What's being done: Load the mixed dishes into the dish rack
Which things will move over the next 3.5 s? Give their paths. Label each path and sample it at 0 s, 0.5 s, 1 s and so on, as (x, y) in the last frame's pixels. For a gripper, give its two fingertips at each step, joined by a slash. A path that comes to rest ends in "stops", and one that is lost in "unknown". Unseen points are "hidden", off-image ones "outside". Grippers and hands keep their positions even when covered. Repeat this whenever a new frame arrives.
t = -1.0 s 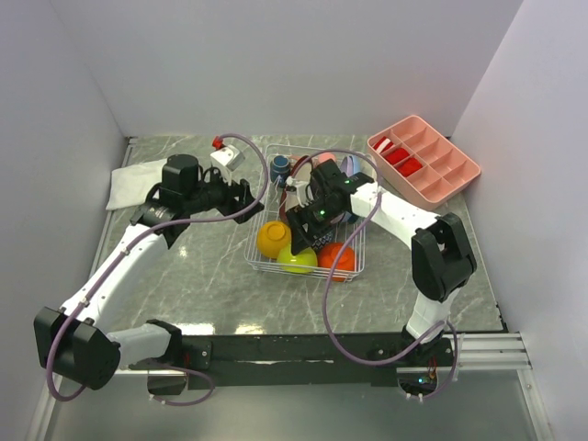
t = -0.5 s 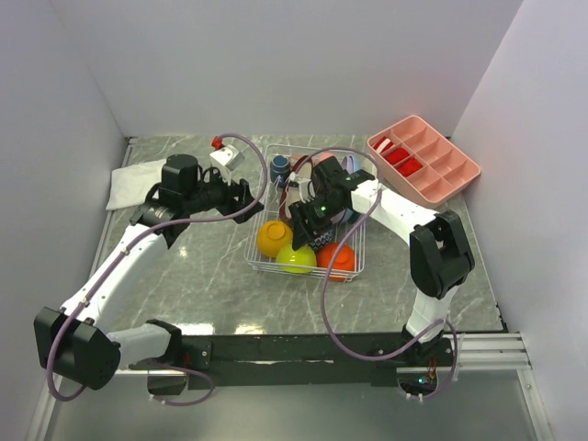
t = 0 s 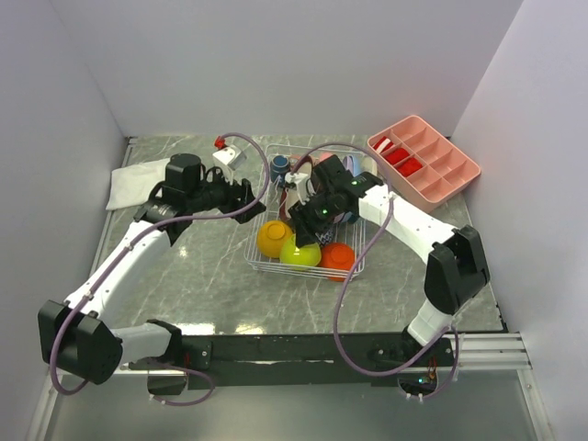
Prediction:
robot's left gripper: (249, 193)/(266, 207) (250, 195)/(267, 208) (251, 196)/(268, 209) (252, 197)/(269, 210) (255, 198)/(271, 211) (257, 193)/(274, 206) (259, 189)/(276, 202) (259, 174)/(278, 189)
robot's right gripper: (298, 244)/(306, 235) (301, 246)/(309, 234) (299, 246)/(305, 233) (296, 245)/(302, 233) (305, 252)/(310, 239) (302, 250)/(307, 238) (310, 256)/(318, 238) (329, 259)/(344, 235)

